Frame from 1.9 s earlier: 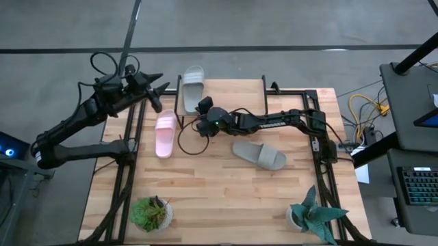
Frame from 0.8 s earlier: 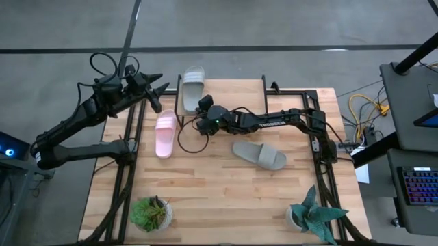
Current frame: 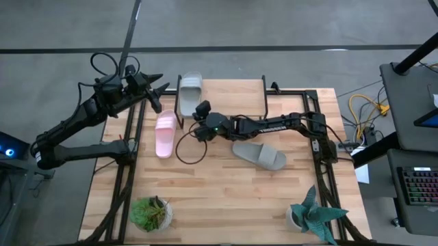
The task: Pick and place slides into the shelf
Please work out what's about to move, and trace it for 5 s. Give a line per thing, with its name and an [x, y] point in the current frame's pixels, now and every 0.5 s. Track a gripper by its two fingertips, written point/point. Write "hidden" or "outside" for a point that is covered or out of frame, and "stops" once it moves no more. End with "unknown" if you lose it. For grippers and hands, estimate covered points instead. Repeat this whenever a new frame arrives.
robot's left gripper: [162, 75]/[168, 83] [164, 75]/[170, 83] [165, 76]/[171, 83] [168, 77]/[174, 84] [165, 78]/[170, 85] [165, 82]/[171, 90] [167, 83]/[172, 90] [171, 83]/[176, 90] stops
robot's right gripper: [194, 116]/[193, 115] [193, 118]/[193, 116] [193, 122]/[192, 114] [190, 121]/[190, 112] [212, 125]/[212, 114] [248, 134]/[249, 123] [271, 149]/[272, 139] [279, 162]/[278, 152] [278, 157]/[277, 149] [277, 155]/[276, 149] [272, 155]/[272, 150]

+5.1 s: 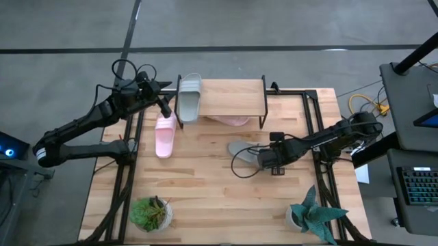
grey slide sandal: [255, 155] [250, 156] [249, 156] [249, 156] [249, 155] [247, 153] [246, 151] [244, 150] [240, 148] [241, 143] [241, 139]
robot's left gripper: [171, 83]/[177, 90] [171, 83]/[177, 90] [171, 83]/[177, 90] [172, 83]/[177, 90] [171, 83]/[177, 90] [172, 85]/[177, 92] [175, 86]/[180, 93] [177, 82]/[182, 89] [188, 104]/[188, 114] [194, 110]/[193, 121] [204, 112]/[202, 129]
robot's right gripper: [272, 155]/[271, 150] [267, 159]/[266, 154] [266, 164]/[265, 159] [264, 164]/[263, 160] [262, 161]/[261, 157] [259, 157]/[259, 153] [259, 151]/[259, 151] [255, 148]/[255, 147] [259, 143]/[259, 143] [262, 140]/[262, 140] [261, 134]/[261, 134]

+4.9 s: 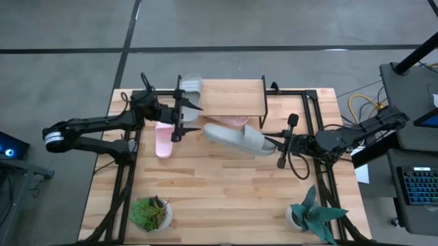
grey slide sandal: [241, 139] [241, 135] [241, 135] [239, 130] [232, 115] [225, 100] [222, 90] [225, 87] [229, 84] [231, 82] [233, 81]
robot's left gripper: [203, 111]/[201, 128] [210, 117]/[207, 134] [218, 118]/[216, 131] [218, 122]/[218, 124] [213, 116]/[212, 117] [206, 99]/[206, 101] [216, 97]/[216, 98] [221, 96]/[221, 96] [221, 95]/[220, 96] [223, 96]/[223, 96] [224, 99]/[224, 99]
robot's right gripper: [261, 135]/[261, 135] [261, 132]/[261, 132] [261, 131]/[261, 131] [261, 131]/[261, 131] [266, 119]/[269, 115] [270, 110]/[276, 102] [262, 102]/[268, 93] [244, 98]/[246, 89] [238, 87]/[240, 79] [238, 82]/[240, 74] [239, 77]/[241, 70]

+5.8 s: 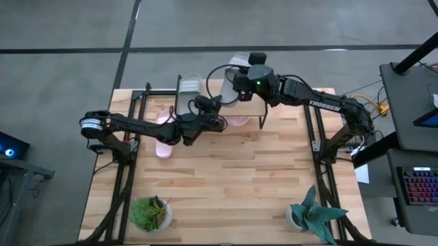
grey slide sandal: [235, 79] [227, 82] [219, 85] [213, 88] [212, 92] stops
robot's left gripper: [220, 97]/[221, 101] [198, 105]/[202, 114] [180, 104]/[184, 114] [175, 102]/[179, 111] [169, 100]/[174, 109] [170, 100]/[174, 109] [170, 100]/[174, 109] [170, 100]/[174, 109] [170, 100]/[175, 109] [175, 101]/[179, 110] [176, 106]/[180, 114]
robot's right gripper: [239, 69]/[239, 69] [228, 70]/[228, 70] [223, 79]/[223, 79] [215, 81]/[215, 81] [215, 83]/[215, 83] [214, 87]/[214, 87] [213, 90]/[214, 86] [215, 92]/[216, 84] [212, 86]/[215, 78] [218, 83]/[222, 75] [231, 105]/[233, 99]

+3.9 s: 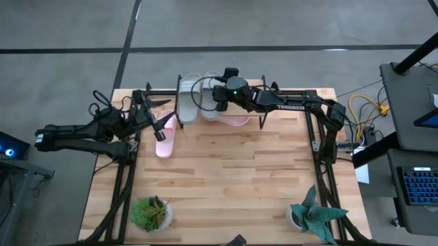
pink slide sandal: [165, 133] [165, 133] [165, 133] [165, 133] [165, 133] [165, 133] [167, 134] [167, 134] [166, 134] [168, 137] [172, 144]
robot's left gripper: [170, 100]/[175, 110] [173, 101]/[178, 110] [176, 104]/[181, 113] [172, 114]/[176, 122] [172, 124]/[174, 132] [170, 127]/[173, 134] [169, 124]/[171, 131] [168, 122]/[170, 128] [166, 121]/[166, 123] [168, 129]/[168, 129] [173, 137]/[173, 137]
robot's right gripper: [212, 88]/[215, 80] [216, 81]/[220, 72] [229, 102]/[231, 95] [236, 107]/[238, 101] [237, 108]/[239, 102] [238, 109]/[239, 103] [238, 110]/[240, 105] [238, 111]/[240, 106] [239, 111]/[240, 107] [239, 110]/[240, 107] [240, 108]/[241, 104]

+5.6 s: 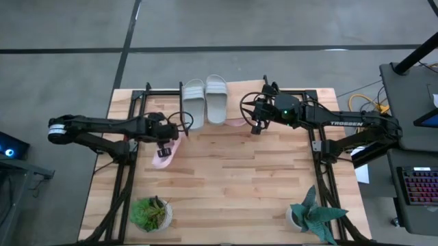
pink slide sandal: [169, 146] [170, 149] [169, 152] [174, 156] [184, 155] [197, 152] [211, 149] [215, 148] [216, 137] [217, 119] [240, 92]
robot's left gripper: [168, 135]/[168, 135] [171, 136]/[171, 136] [174, 141]/[174, 141] [181, 145]/[181, 145] [194, 145]/[194, 145] [204, 144]/[204, 144] [219, 142]/[219, 142] [221, 141]/[221, 141] [220, 129]/[220, 131] [200, 105]/[203, 115] [183, 93]/[188, 104]
robot's right gripper: [241, 107]/[242, 104] [241, 107]/[242, 104] [240, 108]/[241, 104] [237, 122]/[237, 118] [238, 148]/[236, 144] [239, 153]/[234, 142] [239, 153]/[234, 142] [236, 146]/[235, 141] [235, 140]/[235, 139] [238, 127]/[238, 126] [251, 110]/[251, 109]

